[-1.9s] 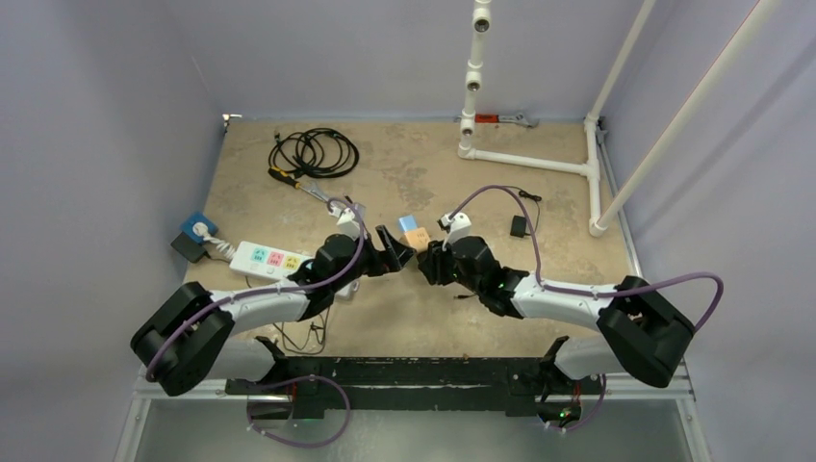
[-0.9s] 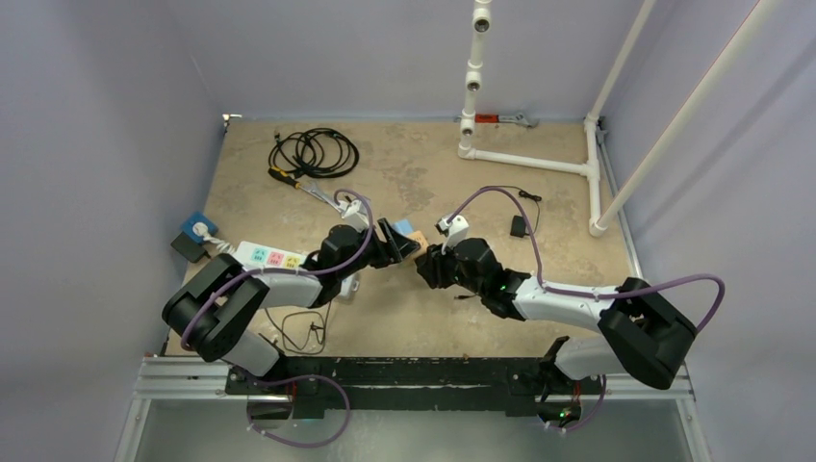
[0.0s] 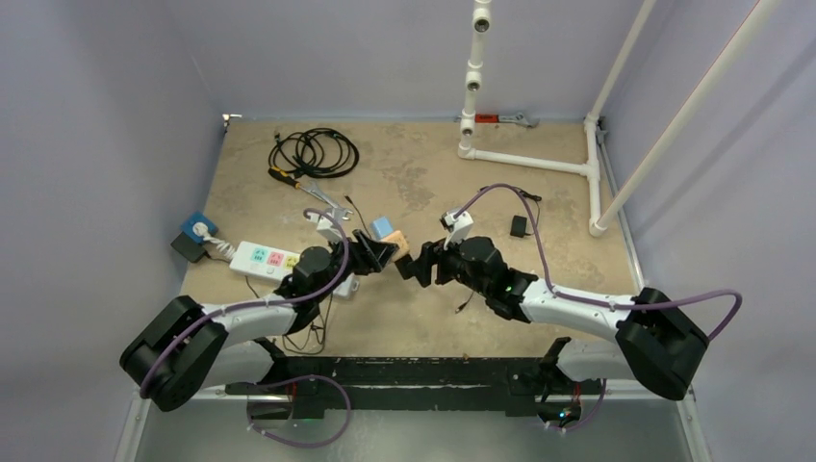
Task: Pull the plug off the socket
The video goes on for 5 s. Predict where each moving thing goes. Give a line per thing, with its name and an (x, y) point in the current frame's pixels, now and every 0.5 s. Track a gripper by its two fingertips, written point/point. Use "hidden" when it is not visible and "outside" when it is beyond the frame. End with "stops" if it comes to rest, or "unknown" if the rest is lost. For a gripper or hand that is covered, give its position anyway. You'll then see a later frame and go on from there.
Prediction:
orange cube socket: (394, 245) (384, 250) (375, 253) (368, 250) (364, 249) (386, 238) (404, 235) (411, 240) (401, 244) stops
light blue plug: (383, 228) (380, 233) (376, 237) (368, 232) (363, 231) (384, 221) (400, 218) (404, 223) (392, 229) stops
black power adapter plug: (405, 267) (391, 273) (377, 278) (369, 275) (368, 273) (390, 262) (411, 259) (420, 263) (413, 266) stops
robot's left gripper: (382, 246)/(396, 245) (375, 249)/(390, 250) (365, 249)/(380, 249) (360, 247)/(375, 246) (354, 247)/(369, 245) (367, 243)/(386, 245) (379, 238)/(400, 244) (388, 246)/(407, 252) (390, 248)/(407, 252) (392, 248)/(404, 249) (393, 247)/(402, 247)
robot's right gripper: (408, 264)/(429, 255) (395, 268)/(417, 258) (367, 289)/(387, 281) (360, 284)/(378, 279) (361, 278)/(372, 276) (384, 265)/(396, 262) (408, 262)/(420, 258) (413, 268)/(424, 262) (407, 270)/(418, 263) stops

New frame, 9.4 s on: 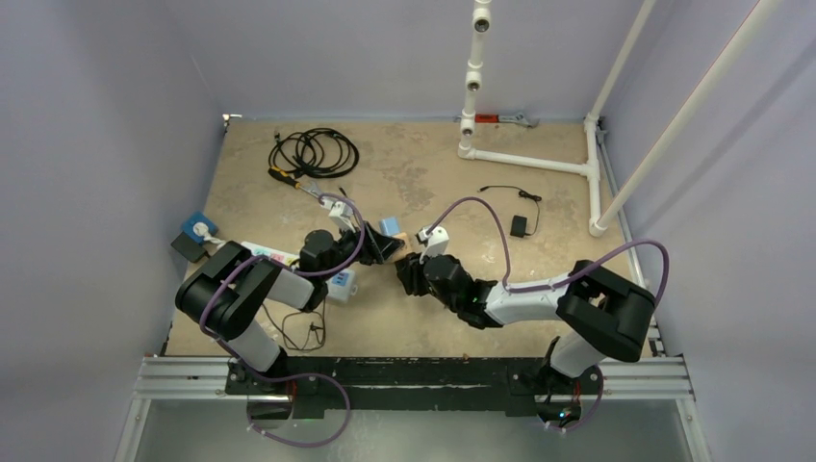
black power adapter plug: (405, 268) (408, 269) (409, 270) (407, 271) (404, 270) (407, 272) (405, 273) (407, 274) (406, 274) (404, 272) (396, 287)

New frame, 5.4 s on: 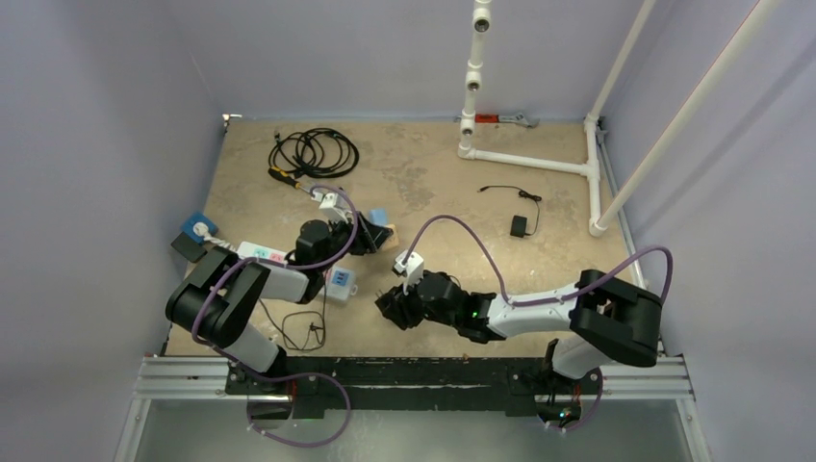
orange cube socket: (385, 237) (385, 237) (378, 241) (377, 244) (379, 246) (380, 248) (384, 244) (400, 244) (413, 262) (406, 277) (404, 276)
light blue plug: (379, 218) (379, 218) (373, 222) (373, 224) (374, 225) (376, 226) (379, 223) (398, 220) (420, 239) (417, 262) (416, 260)
black power adapter plug: (389, 305) (404, 287) (478, 227) (515, 211) (508, 214) stops
robot's left gripper: (377, 231)/(390, 231) (376, 231)/(390, 231) (370, 235)/(385, 237) (372, 237)/(386, 240) (373, 238)/(387, 241) (374, 239)/(388, 243) (375, 241)/(388, 244) (407, 224)/(420, 231) (411, 251)/(421, 265) (407, 266)/(417, 284) (405, 266)/(416, 284)
robot's right gripper: (383, 311)/(391, 303) (398, 291)/(408, 285) (480, 204)/(492, 205) (515, 203)/(527, 206) (499, 217)/(511, 219) (500, 215)/(516, 218) (492, 203)/(519, 209) (465, 203)/(490, 199) (443, 239)/(455, 226) (413, 252)/(426, 248) (409, 263)/(420, 261)

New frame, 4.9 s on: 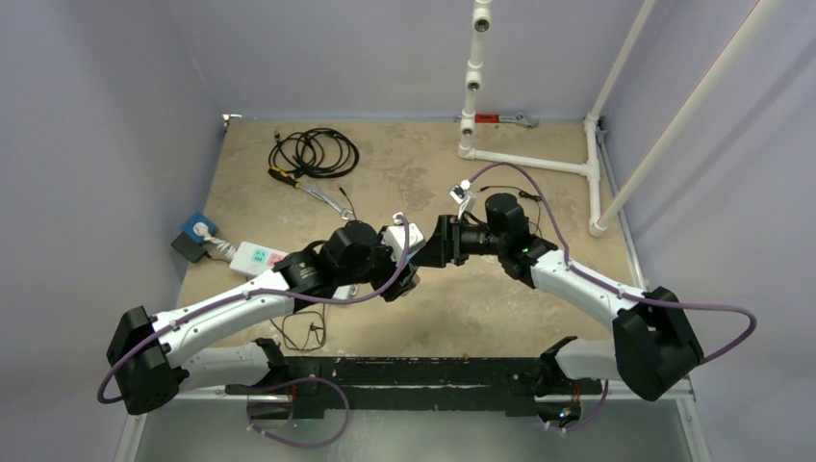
orange cube socket: (404, 276) (404, 277) (406, 276) (412, 258) (424, 223) (435, 212) (432, 217) (426, 219) (424, 218) (418, 218) (416, 218)
light blue plug: (416, 260) (418, 260) (420, 260) (428, 247) (444, 219) (455, 210) (450, 215) (444, 218) (440, 218) (433, 218) (431, 218)
green plug: hidden hidden hidden hidden (421, 200) (433, 188) (428, 194) (421, 198) (418, 197) (411, 196) (410, 195)
robot's left gripper: (405, 265)/(416, 284) (405, 267)/(416, 286) (403, 268)/(415, 288) (402, 247)/(423, 277) (398, 219)/(423, 228) (416, 216)/(437, 224) (420, 224)/(439, 232) (424, 227)/(436, 231) (421, 228)/(433, 233) (411, 227)/(425, 232) (409, 226)/(423, 231)
robot's right gripper: (410, 261)/(421, 259) (407, 261)/(416, 261) (408, 261)/(414, 261) (414, 246)/(423, 246) (439, 206)/(451, 202) (446, 207)/(458, 203) (438, 214)/(450, 208) (433, 218)/(446, 210) (431, 219)/(444, 212) (423, 219)/(435, 213) (424, 219)/(435, 213)

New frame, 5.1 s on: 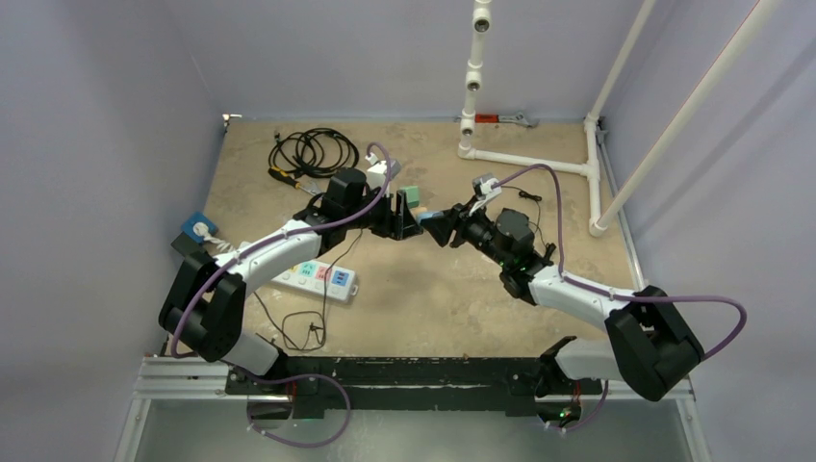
light blue plug: (431, 218) (427, 220) (423, 218) (421, 215) (417, 216) (414, 217) (417, 216) (415, 216) (416, 218) (417, 222) (419, 225)
robot's left gripper: (408, 226)/(423, 231) (405, 228)/(420, 233) (399, 223)/(415, 230) stops

